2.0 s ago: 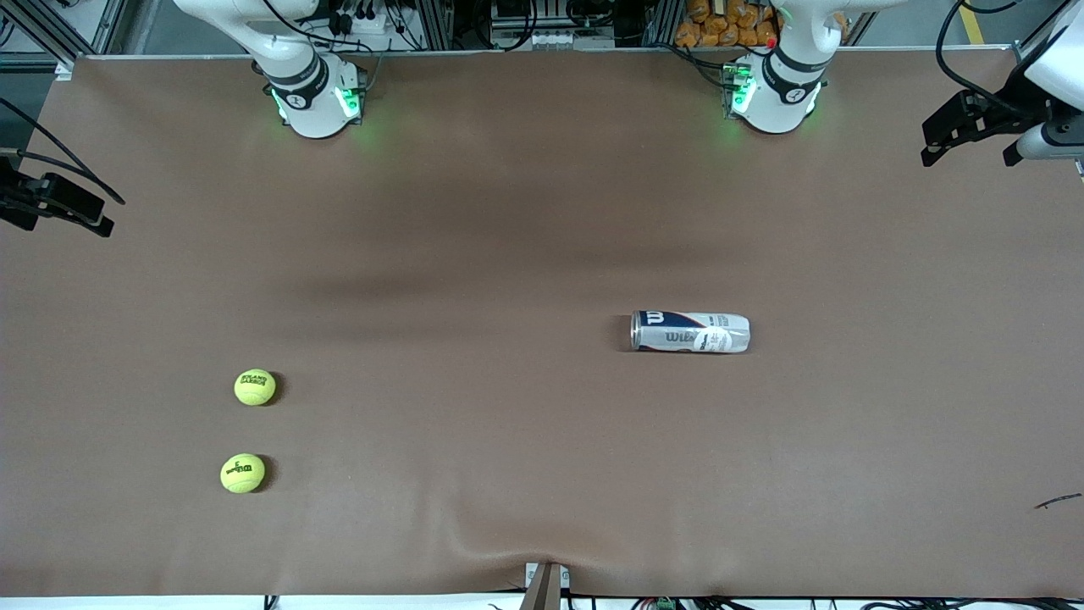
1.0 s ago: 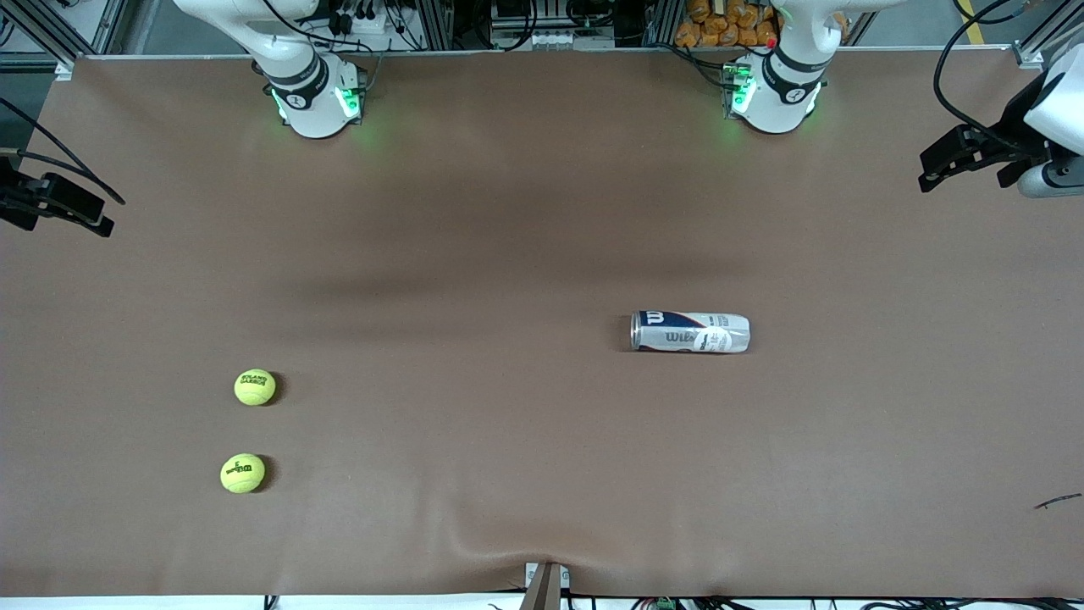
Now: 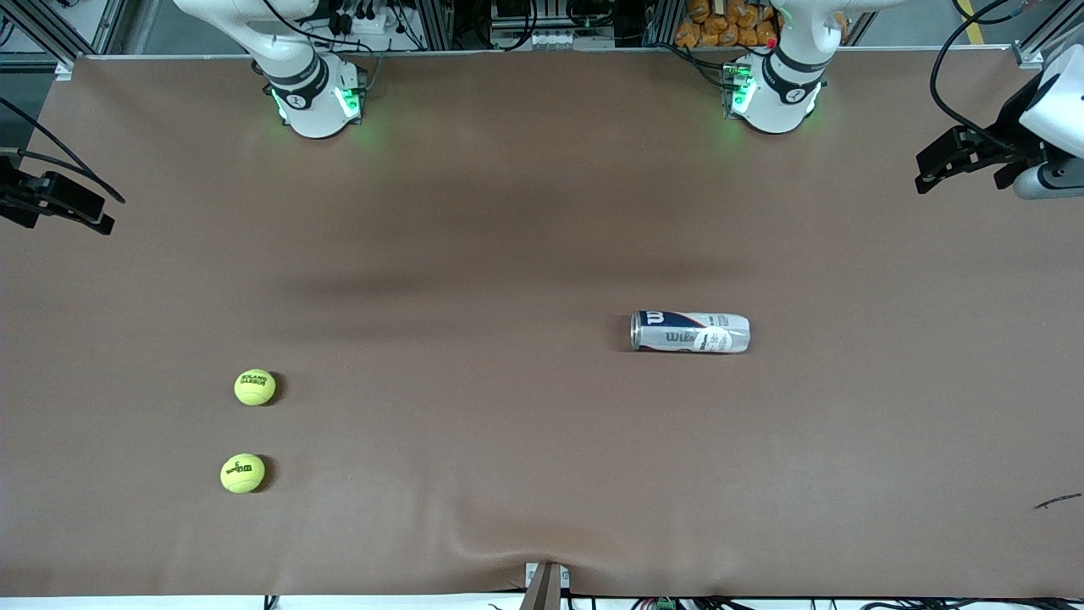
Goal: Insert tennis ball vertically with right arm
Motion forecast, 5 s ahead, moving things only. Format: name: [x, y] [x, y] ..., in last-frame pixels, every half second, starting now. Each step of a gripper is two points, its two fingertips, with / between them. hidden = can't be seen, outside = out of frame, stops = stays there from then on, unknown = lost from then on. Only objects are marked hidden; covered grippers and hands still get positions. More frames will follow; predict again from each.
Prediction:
robot's left gripper: [921, 188]/[993, 183] [927, 188]/[1000, 182] [924, 190]/[997, 184] [915, 196]/[987, 191] [910, 205]/[981, 200] [849, 229]/[918, 232] [754, 253]/[816, 266] [681, 243]/[730, 267] [680, 256]/[711, 293] [685, 260]/[702, 302] [689, 287]/[694, 331]
robot's right gripper: [38, 221]/[108, 227] [37, 220]/[108, 227] [36, 223]/[105, 231] [45, 247]/[108, 258] [37, 260]/[101, 271] [35, 270]/[100, 280] [52, 255]/[118, 262] [66, 237]/[129, 243] [93, 201]/[154, 206] [90, 195]/[152, 199] [58, 233]/[124, 238]

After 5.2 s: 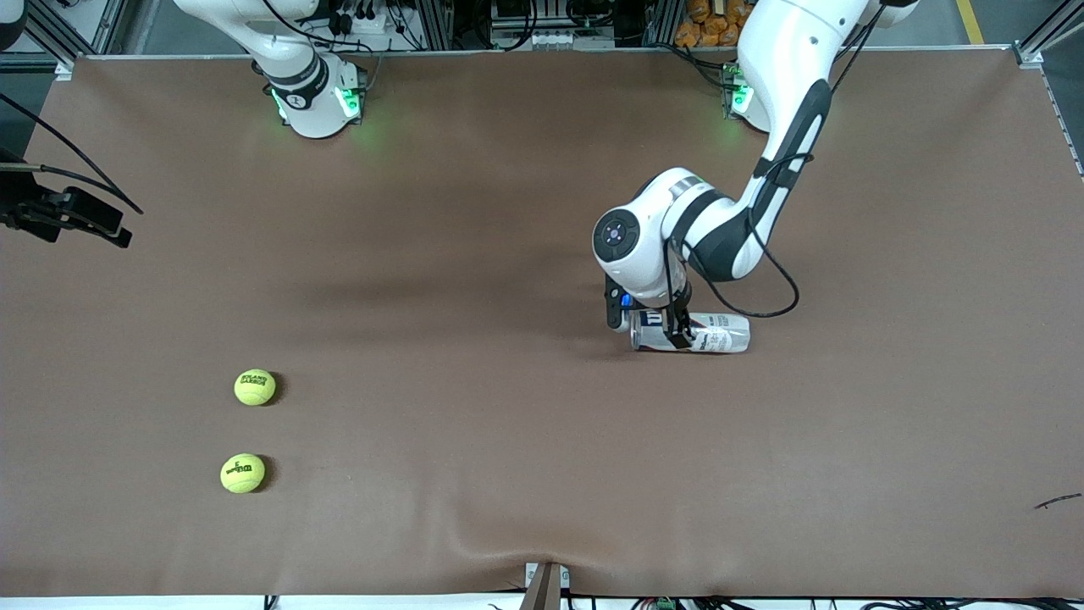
white and blue tennis ball can: [689, 332] [689, 332] [689, 332] [689, 332] [689, 332] [689, 333] [689, 334] [689, 336] [689, 339] [685, 341] [660, 344]
robot's left gripper: [685, 292]/[690, 336] [682, 303]/[684, 347] [688, 302]/[692, 346] [692, 301]/[699, 343] [692, 306]/[698, 348] [692, 309]/[698, 351] [694, 313]/[700, 355] [695, 317]/[701, 354] [695, 319]/[700, 354] [693, 320]/[699, 355] [679, 326]/[687, 361]
robot's right gripper: [59, 235]/[125, 240] [59, 229]/[125, 235] [55, 228]/[123, 234] [52, 221]/[121, 227] [56, 218]/[125, 223] [54, 219]/[124, 221] [50, 220]/[122, 219] [50, 219]/[121, 220] [52, 215]/[122, 220] [60, 199]/[129, 204] [82, 152]/[149, 156]

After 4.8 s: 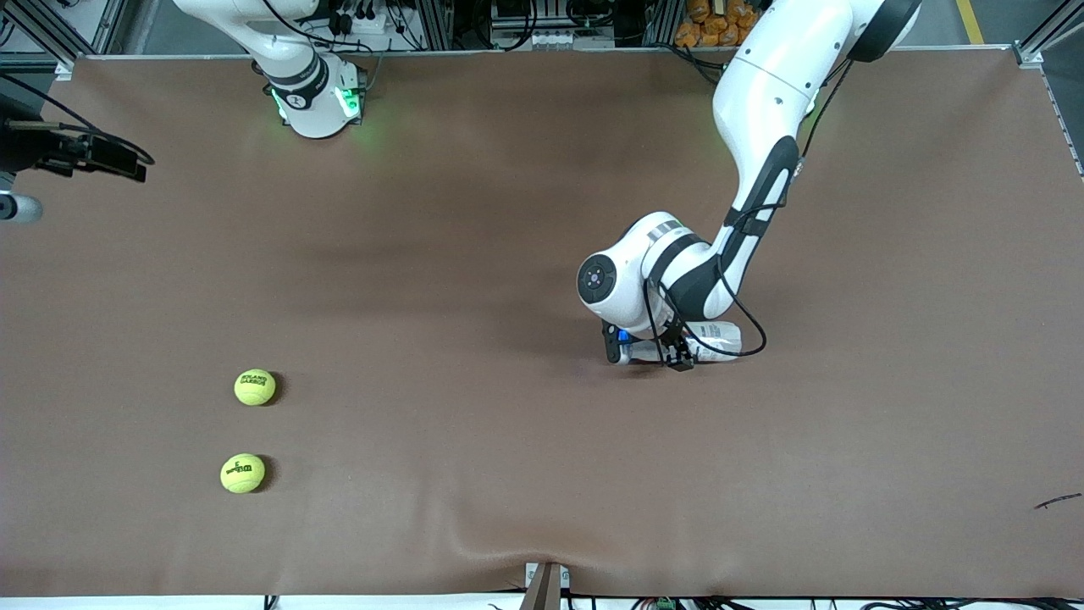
white and blue tennis ball can: [681, 342] [625, 346] [569, 350] [520, 351] [480, 349] [473, 347] stops
yellow tennis ball: [254, 386] [254, 386] [254, 386] [254, 386] [254, 386] [254, 386] [254, 386] [251, 390] [247, 393] [276, 379] [338, 355]
robot's left gripper: [685, 323]/[693, 357] [645, 319]/[654, 355] [582, 334]/[596, 370] [516, 335]/[534, 371] [474, 340]/[498, 373] [463, 340]/[488, 369] stops
robot's right gripper: [74, 169]/[141, 174] [99, 122]/[165, 126] [118, 172]/[181, 177] [127, 272]/[188, 278] [175, 324]/[233, 326] [191, 359]/[238, 365] [223, 368]/[267, 373] [231, 374]/[273, 379] [234, 383]/[264, 386] [251, 373]/[285, 374] [327, 342]/[354, 358]

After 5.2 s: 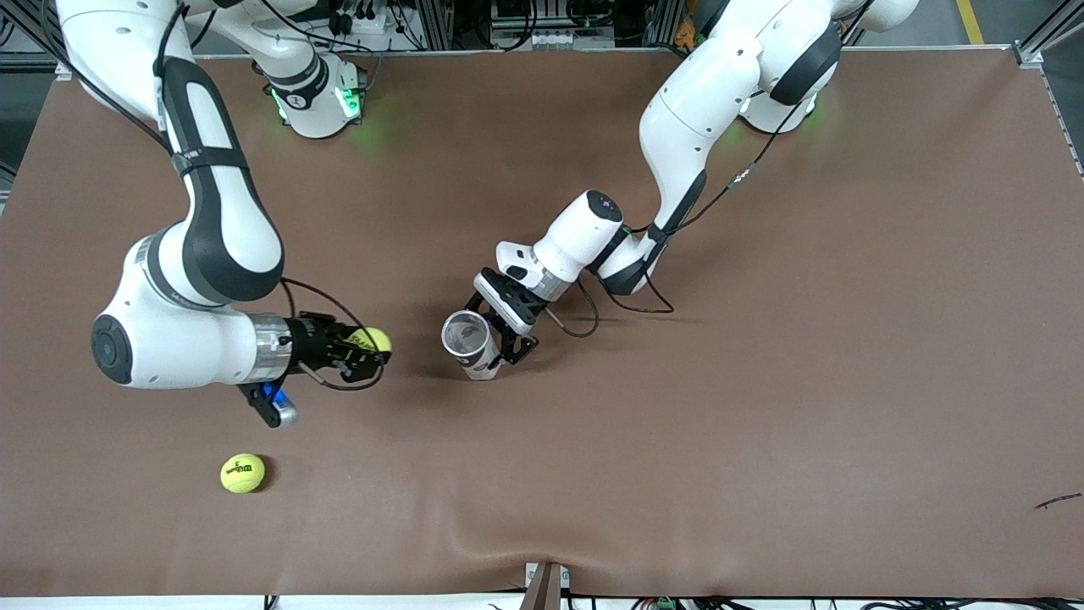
yellow tennis ball: [368, 347] [427, 327] [456, 323] [462, 328] [464, 332] [467, 335] stops
yellow tennis ball: [242, 473] [242, 473] [242, 473] [242, 473] [242, 473] [242, 473] [242, 473] [242, 473] [241, 474] [255, 459] [278, 436]
robot's right gripper: [362, 331]/[385, 353] [423, 310]/[443, 339] [455, 306]/[474, 337] [456, 308]/[474, 339] [444, 303]/[471, 346] [390, 330]/[419, 369] [307, 373]/[346, 398] [244, 435]/[286, 449] [220, 463]/[270, 466] [210, 471]/[258, 470] [222, 474]/[256, 474]

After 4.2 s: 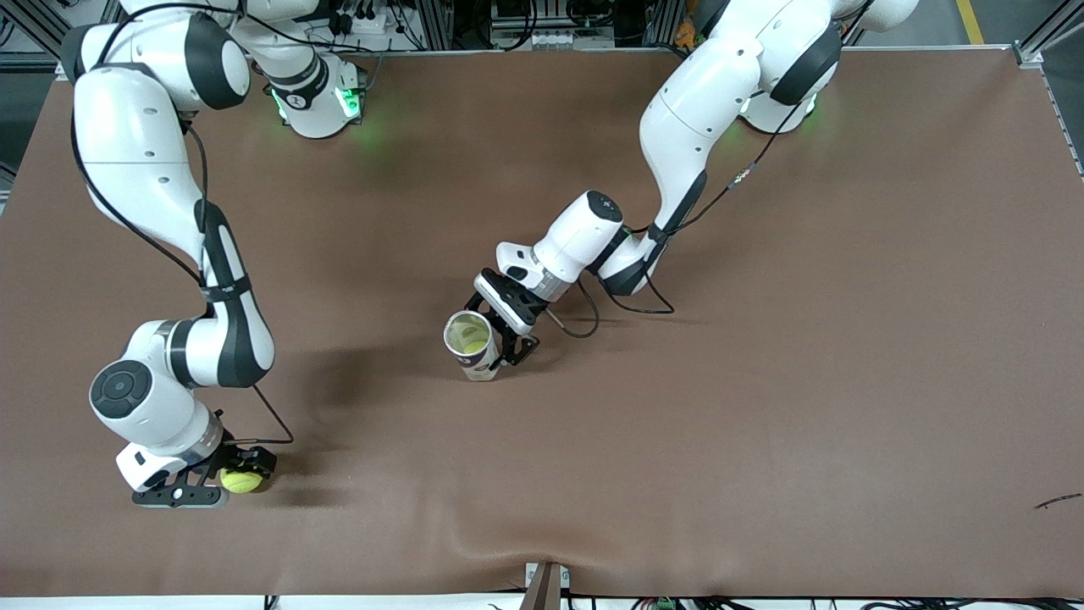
yellow tennis ball: [241, 474] [263, 451] [286, 428] [316, 401] [378, 358] [432, 327] [449, 333] [463, 340] [468, 345] stops
robot's right gripper: [213, 469]/[263, 470] [218, 472]/[256, 471] [237, 463]/[269, 465] [302, 391]/[332, 401] [374, 333]/[402, 352] [422, 317]/[447, 341] [447, 318]/[471, 342] [435, 313]/[469, 347] [420, 320]/[457, 352] [321, 358]/[365, 375] [189, 331]/[240, 335]

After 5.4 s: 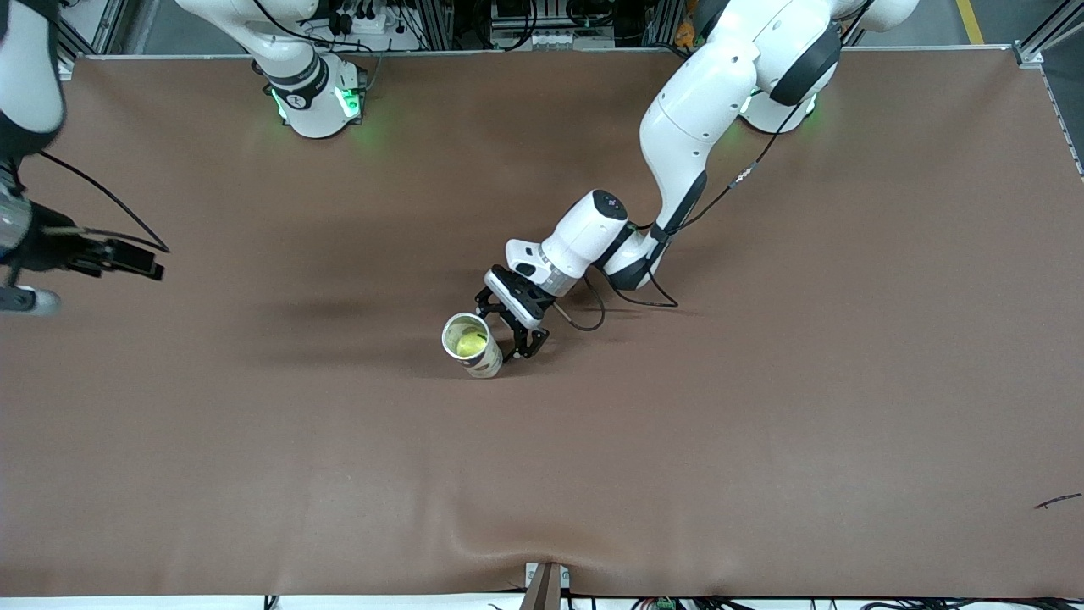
robot's left gripper: [474, 326]/[503, 360] [484, 323]/[513, 355] [499, 323]/[529, 355] [516, 334]/[548, 364] [533, 352]/[568, 381] [558, 370]/[597, 399] [586, 389]/[627, 415] [619, 396]/[663, 421] [673, 384]/[720, 408] [717, 366]/[768, 389] [766, 341]/[824, 362]
robot's right gripper: [101, 268]/[158, 271] [71, 217]/[131, 220] [24, 188]/[87, 194] [23, 186]/[92, 190] [14, 200]/[86, 202] stops

